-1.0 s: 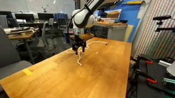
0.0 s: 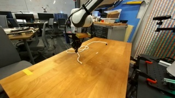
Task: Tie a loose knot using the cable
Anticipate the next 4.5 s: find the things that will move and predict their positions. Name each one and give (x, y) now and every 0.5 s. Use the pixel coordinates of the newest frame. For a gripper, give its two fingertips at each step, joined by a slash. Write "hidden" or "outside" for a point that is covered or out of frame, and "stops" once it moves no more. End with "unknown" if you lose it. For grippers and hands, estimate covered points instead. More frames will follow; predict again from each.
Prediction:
white cable: (83, 49) (77, 45) (63, 39) (62, 35) (71, 26) (80, 35) (82, 36) (90, 40) (93, 43) (93, 47)
gripper: (77, 52)/(76, 52) (67, 32)/(66, 32) (53, 2)/(52, 2) outside outside outside outside outside (99, 7)/(99, 7) (102, 24)/(101, 25)

